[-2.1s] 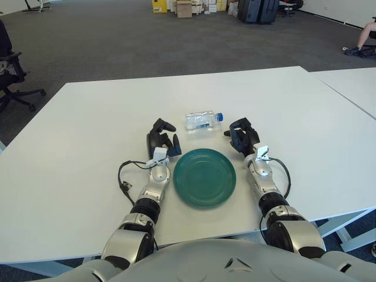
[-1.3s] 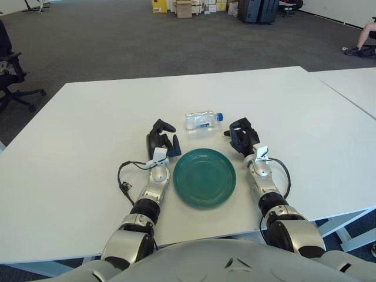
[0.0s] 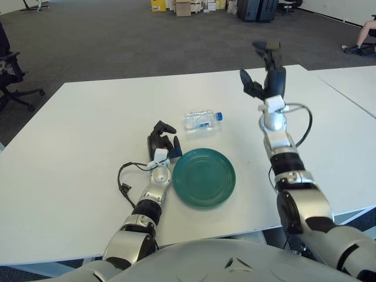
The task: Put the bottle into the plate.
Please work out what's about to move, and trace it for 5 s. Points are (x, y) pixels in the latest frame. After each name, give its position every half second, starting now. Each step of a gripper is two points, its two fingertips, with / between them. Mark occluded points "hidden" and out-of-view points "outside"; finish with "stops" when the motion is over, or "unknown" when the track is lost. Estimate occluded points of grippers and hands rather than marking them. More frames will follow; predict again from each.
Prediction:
right gripper: (241, 70)/(253, 43) (212, 58)/(226, 7) (197, 67)/(199, 13) (198, 87)/(190, 43) (205, 102)/(195, 65) (211, 113)/(201, 79) (216, 124)/(205, 91) (213, 131)/(202, 98) (209, 132)/(198, 99) (203, 133)/(191, 98) (200, 132)/(188, 97)

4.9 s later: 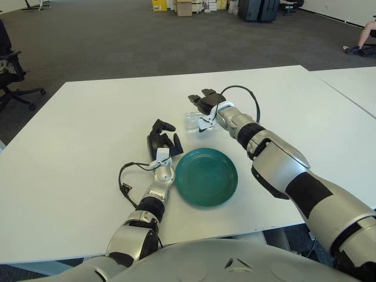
clear plastic bottle with blue cap: (203, 120) (203, 120) (203, 120) (203, 120) (203, 120) (203, 120) (203, 120) (204, 121) (206, 124) (207, 128) (209, 131)
left gripper: (175, 133)/(175, 129) (175, 133)/(174, 129) (174, 133)/(173, 129) (173, 134)/(172, 130) (172, 136)/(171, 132) (171, 137)/(170, 133) stops
right gripper: (200, 132)/(189, 96) (199, 135)/(188, 101) (199, 139)/(188, 105) (201, 141)/(189, 107) (202, 143)/(191, 108) (204, 145)/(193, 109) (203, 145)/(193, 110) (203, 145)/(193, 112) (201, 145)/(195, 115) (201, 146)/(196, 118) (203, 147)/(198, 121)

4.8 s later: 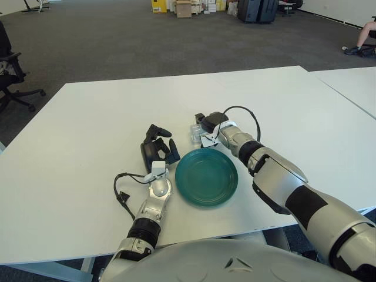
clear plastic bottle with blue cap: (208, 130) (210, 132) (211, 132) (211, 132) (211, 127) (209, 113) (206, 97) (203, 87) (205, 96) (211, 118) (216, 140)
left gripper: (171, 139)/(171, 136) (170, 139)/(170, 136) (169, 139)/(169, 136) (169, 139)/(169, 136) (169, 139)/(169, 135) (169, 138)/(169, 135) (170, 138)/(170, 134) (168, 138)/(168, 134) (167, 137)/(167, 134) (166, 137)/(165, 134) (164, 137)/(163, 133)
right gripper: (201, 147)/(197, 120) (204, 146)/(199, 122) (206, 145)/(201, 122) (206, 145)/(201, 122) (205, 140)/(202, 117) (202, 127)/(200, 104) (200, 112)/(196, 88) (198, 104)/(189, 78) (204, 112)/(190, 89) (215, 131)/(196, 114) (226, 150)/(202, 138)

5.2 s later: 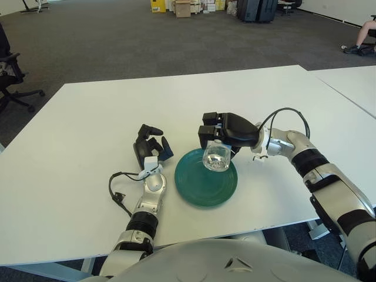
clear plastic bottle with blue cap: (218, 149) (218, 159) (218, 166) (218, 167) (217, 168) (212, 175) (196, 179) (193, 180) stops
round green plate: (205, 177) (205, 177) (205, 177) (205, 177) (205, 177) (205, 177) (205, 185) stops
right gripper: (231, 157)/(204, 148) (231, 166)/(204, 159) (231, 171)/(204, 167) (231, 173)/(204, 168) (230, 174)/(203, 168) (227, 182)/(196, 169) (226, 183)/(184, 164) (225, 173)/(181, 150) (225, 162)/(180, 134) (221, 135)/(190, 94) (227, 108)/(208, 69)

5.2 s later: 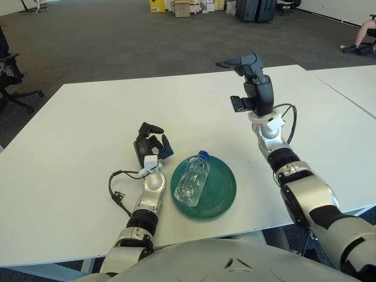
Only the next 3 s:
right gripper: (232, 98)/(216, 64) (217, 111)/(203, 89) (219, 120)/(206, 103) (219, 127)/(212, 118) (223, 128)/(217, 123) (226, 128)/(221, 127) (226, 129)/(223, 127)

